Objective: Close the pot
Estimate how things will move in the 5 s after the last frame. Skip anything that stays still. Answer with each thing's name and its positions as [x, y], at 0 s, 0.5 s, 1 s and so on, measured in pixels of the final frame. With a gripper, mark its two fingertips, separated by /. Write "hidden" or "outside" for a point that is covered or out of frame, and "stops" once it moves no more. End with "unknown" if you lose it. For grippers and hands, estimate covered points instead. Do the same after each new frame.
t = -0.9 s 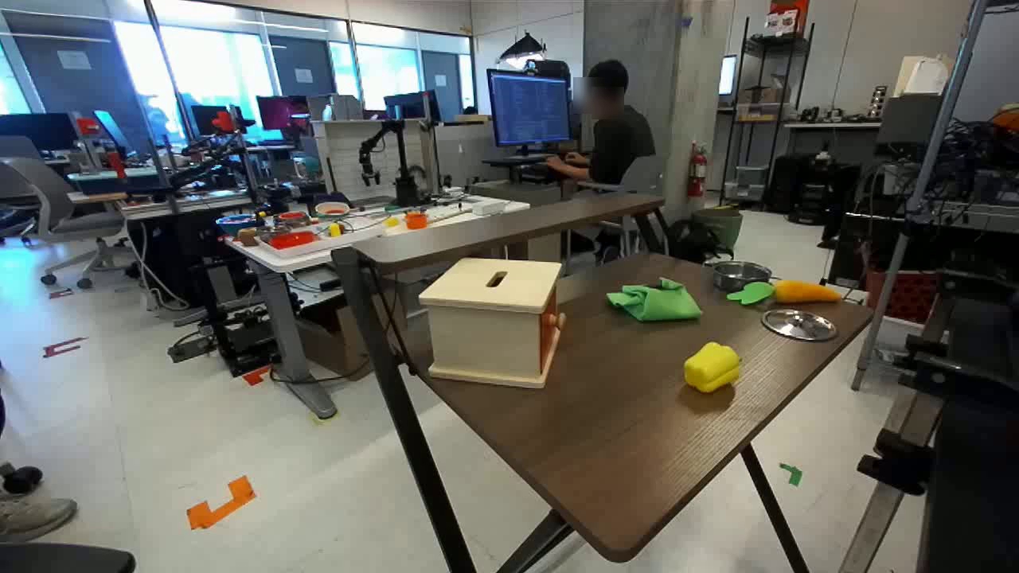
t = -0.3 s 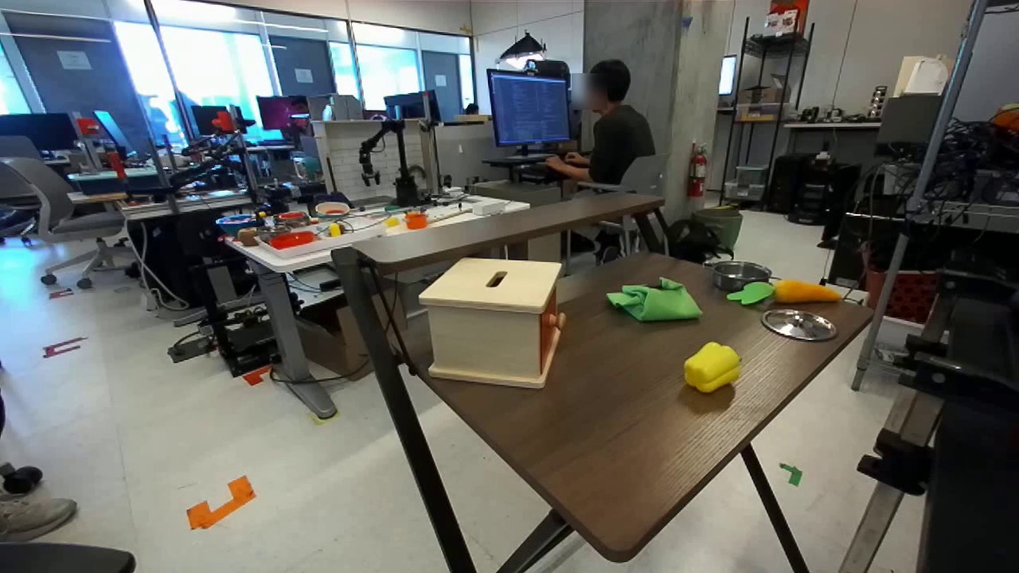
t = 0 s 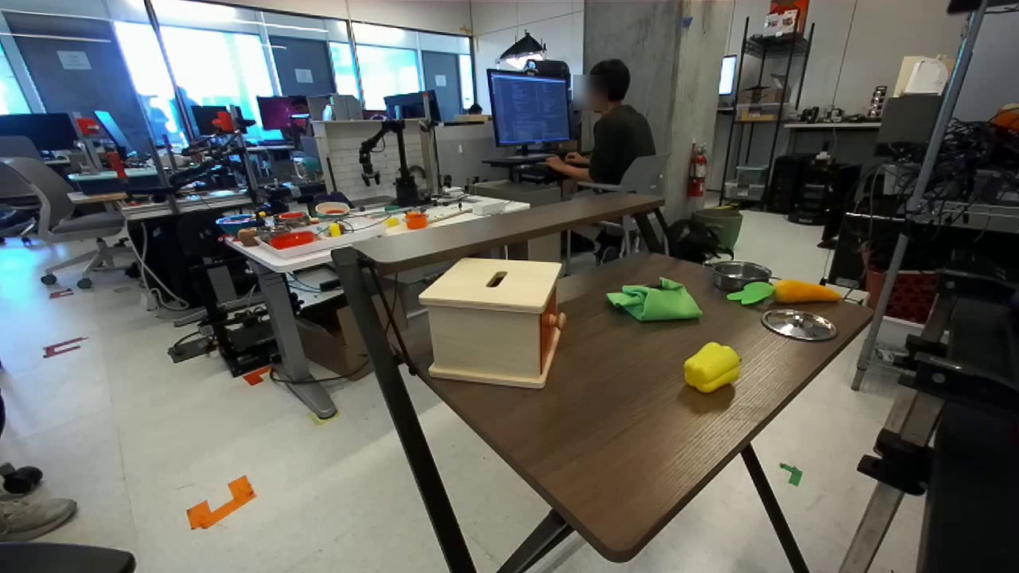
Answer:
round metal pot lid: [799, 325] [799, 325] [799, 325] [799, 325] [799, 325] [799, 325] [799, 325] [793, 320] [774, 279] [779, 241] [773, 244]
gripper: [962, 12]/outside [927, 160]/[874, 160] [913, 250]/[857, 257] [880, 281]/[826, 290] [855, 302]/[802, 311] [830, 310]/[780, 319] [810, 321]/[790, 325] [803, 318]/[791, 320] [780, 277]/[769, 277] [783, 234]/[771, 233] [784, 244]/[773, 243]

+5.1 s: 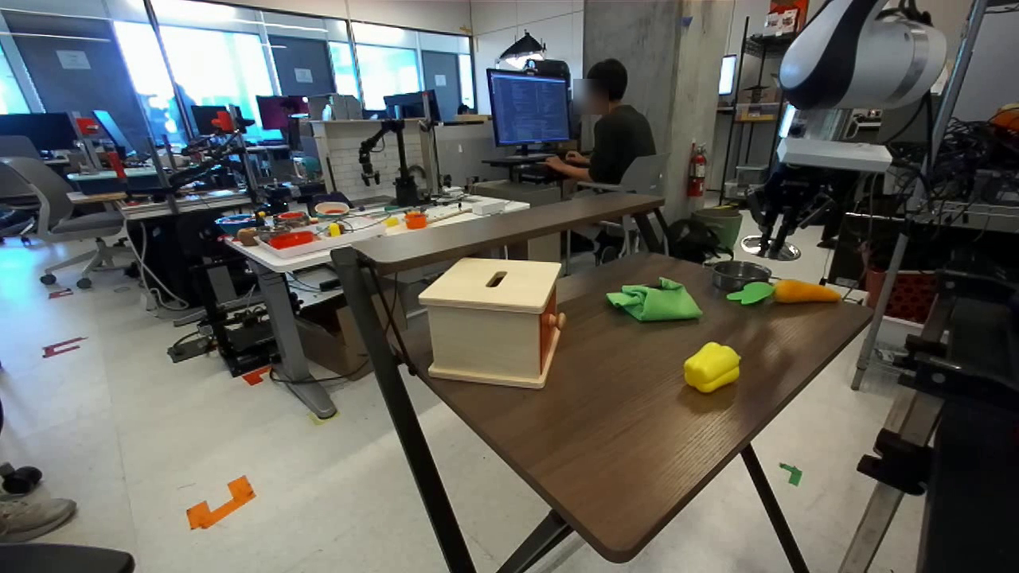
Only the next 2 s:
round metal pot lid: [771, 247] [747, 256] [732, 263] stops
gripper: [778, 248]/[766, 247] [755, 255]/[744, 254] [739, 263]/[728, 261] [735, 267]/[724, 266] [750, 267]/[714, 262]

